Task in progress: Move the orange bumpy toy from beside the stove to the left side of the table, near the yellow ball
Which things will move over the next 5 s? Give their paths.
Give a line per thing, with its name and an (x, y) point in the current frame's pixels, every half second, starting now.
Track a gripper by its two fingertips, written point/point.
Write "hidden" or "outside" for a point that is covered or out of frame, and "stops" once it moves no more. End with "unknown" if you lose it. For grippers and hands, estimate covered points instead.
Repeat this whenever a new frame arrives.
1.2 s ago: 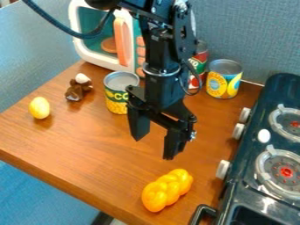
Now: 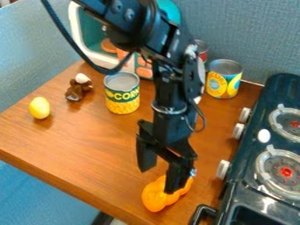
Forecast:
orange braided toy bread: (166, 190) (164, 190) (162, 191) (153, 154) (114, 129) (73, 109) (63, 112) (59, 121) (55, 129) (54, 133) (54, 134)
black robot gripper: (148, 169)/(173, 191) (147, 178)/(172, 199) (147, 188)/(170, 206) (140, 151)/(164, 168) (100, 130)/(124, 143) (58, 112)/(82, 122) (47, 115)/(71, 124) (43, 124)/(67, 131) (39, 133)/(63, 139) (34, 129)/(62, 136) (30, 118)/(63, 125)

